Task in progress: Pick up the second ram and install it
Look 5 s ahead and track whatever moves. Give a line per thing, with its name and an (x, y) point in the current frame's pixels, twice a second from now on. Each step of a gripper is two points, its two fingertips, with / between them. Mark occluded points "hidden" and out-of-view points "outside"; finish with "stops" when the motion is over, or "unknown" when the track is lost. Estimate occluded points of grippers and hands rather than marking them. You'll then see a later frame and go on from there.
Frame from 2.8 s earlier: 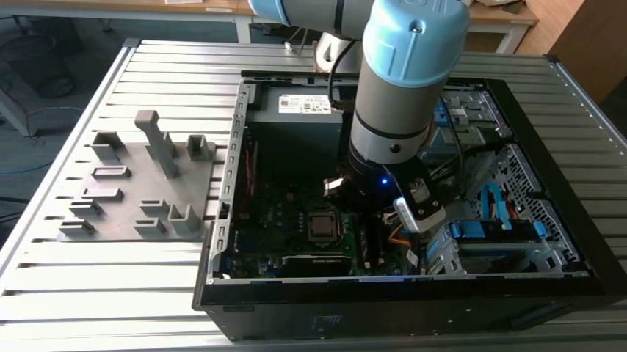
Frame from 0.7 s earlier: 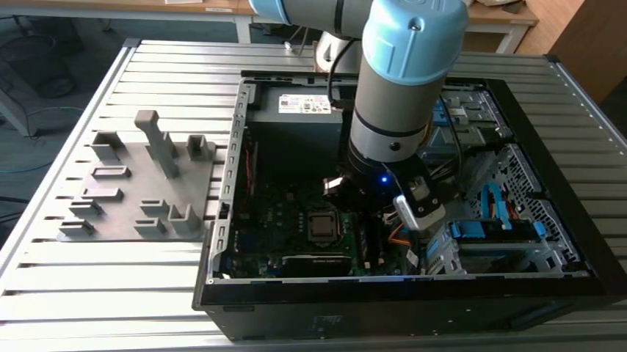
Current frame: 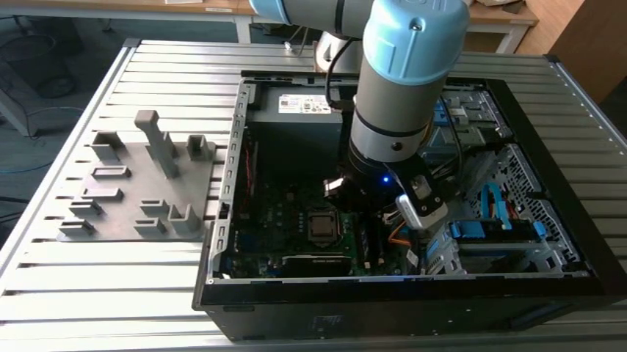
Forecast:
gripper: (363, 219)/(361, 219) (363, 219)/(361, 219) (363, 219)/(361, 219) (363, 219)/(361, 219) (363, 221)/(360, 221) (363, 221)/(360, 221) (364, 221)/(359, 221) (366, 218)/(359, 219) (368, 211)/(361, 211) (369, 205)/(365, 205) (368, 201)/(368, 201)

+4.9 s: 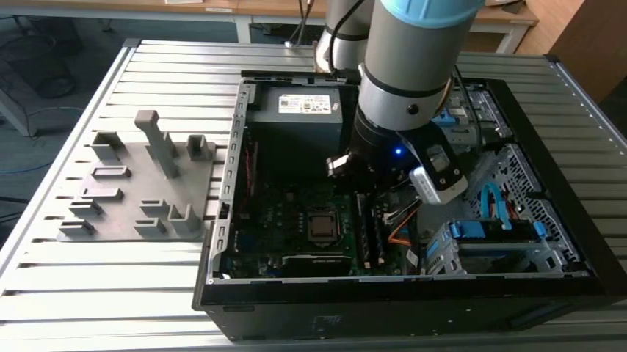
gripper: (368, 202)/(368, 202) (368, 201)/(368, 201) (368, 201)/(368, 201) (368, 200)/(368, 200) (368, 201)/(368, 201) (366, 203)/(366, 203) (364, 199)/(364, 199) (361, 191)/(361, 191) stops

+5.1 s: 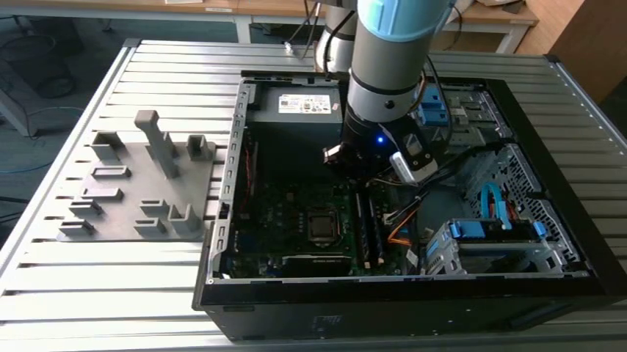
gripper: (359, 188)/(358, 188) (360, 185)/(360, 185) (360, 184)/(360, 184) (362, 193)/(362, 193) (364, 210)/(364, 210) (365, 220)/(365, 220) (366, 226)/(366, 226) stops

